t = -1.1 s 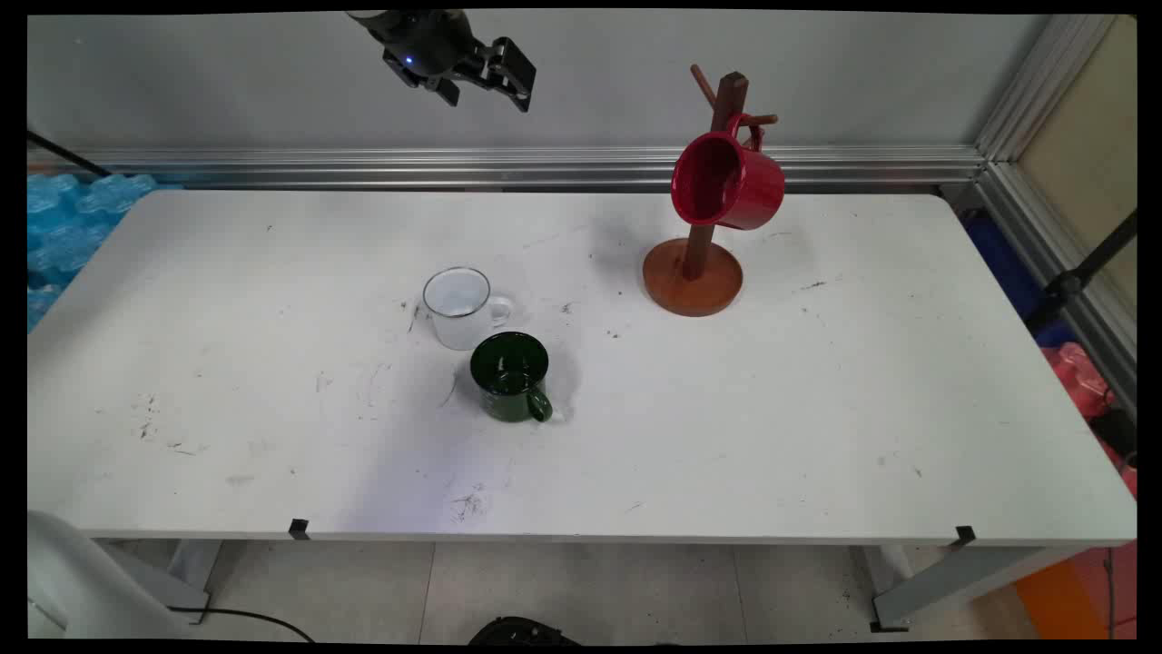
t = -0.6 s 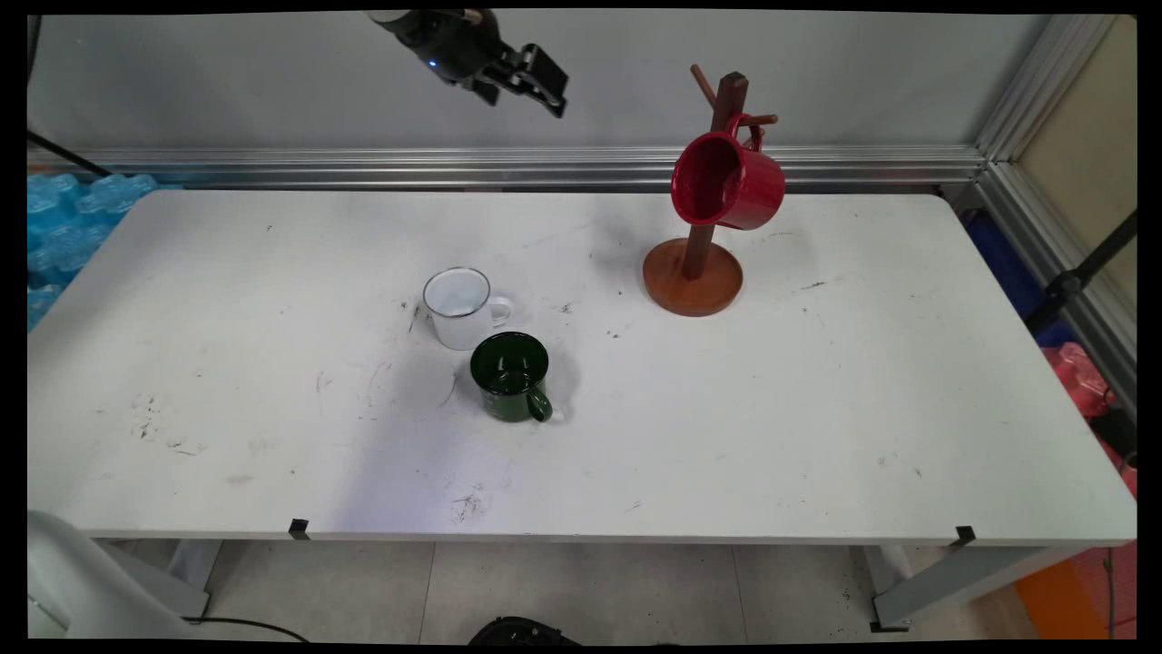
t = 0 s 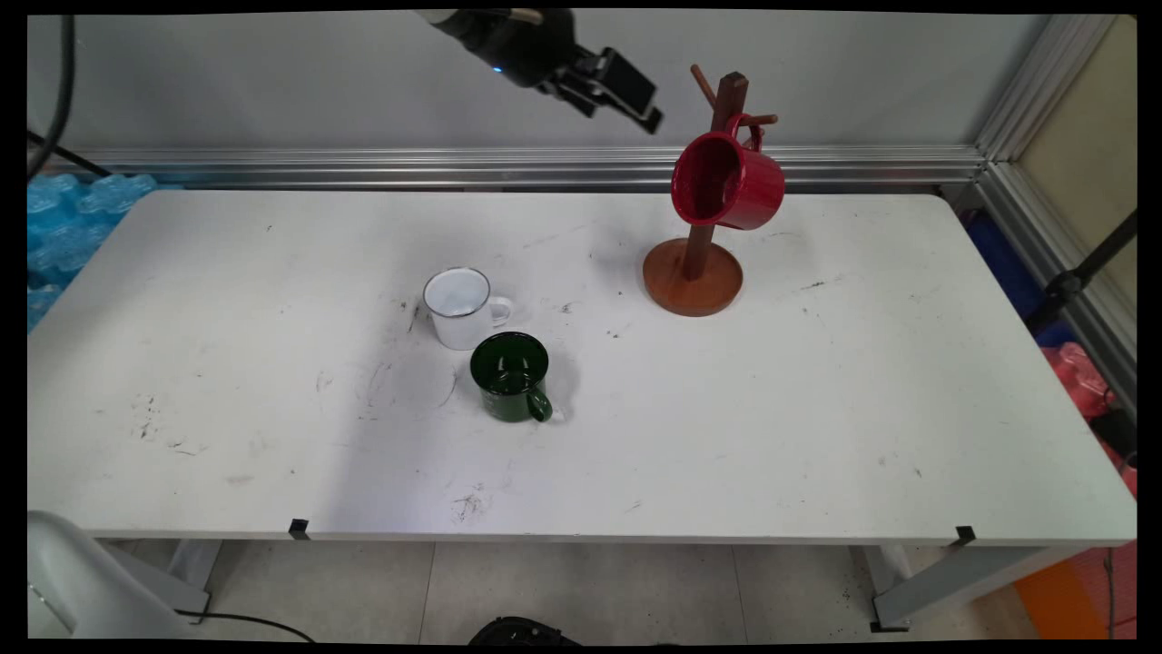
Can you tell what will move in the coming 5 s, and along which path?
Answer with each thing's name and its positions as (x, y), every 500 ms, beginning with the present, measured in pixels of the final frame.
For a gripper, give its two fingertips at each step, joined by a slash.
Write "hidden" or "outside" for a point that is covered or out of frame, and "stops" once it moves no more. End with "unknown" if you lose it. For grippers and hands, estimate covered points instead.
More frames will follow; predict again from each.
red mug: (728, 180) (728, 180) (728, 180) (728, 180) (730, 181) (734, 185) (738, 181) (750, 164) (763, 157) (763, 159) (695, 177)
black robot gripper: (654, 131)/(590, 114) (732, 146)/(663, 135) (776, 174)/(708, 157) (800, 193)/(726, 171) (799, 200)/(738, 182) (778, 201)/(752, 191) (777, 197)/(761, 190) (791, 181)/(774, 174) (806, 176)/(788, 169) (807, 179)/(788, 172) (735, 197)/(718, 189)

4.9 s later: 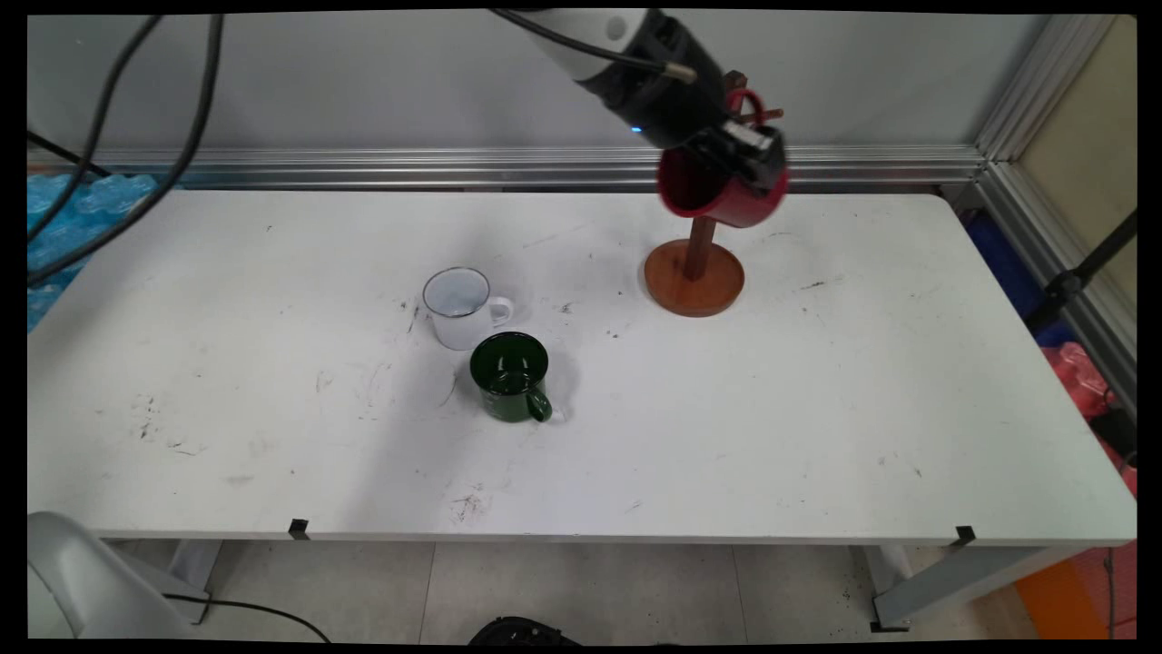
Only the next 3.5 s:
red mug: (723, 171) (619, 193) (570, 213) (557, 233) (556, 262) (553, 268) (550, 274) (548, 278)
black robot gripper: (764, 191)/(746, 184) (654, 215)/(639, 206) (601, 236)/(586, 227) (584, 258)/(572, 249) (581, 287)/(568, 278) (580, 299)/(560, 281) (578, 312)/(552, 283) (577, 320)/(546, 285)

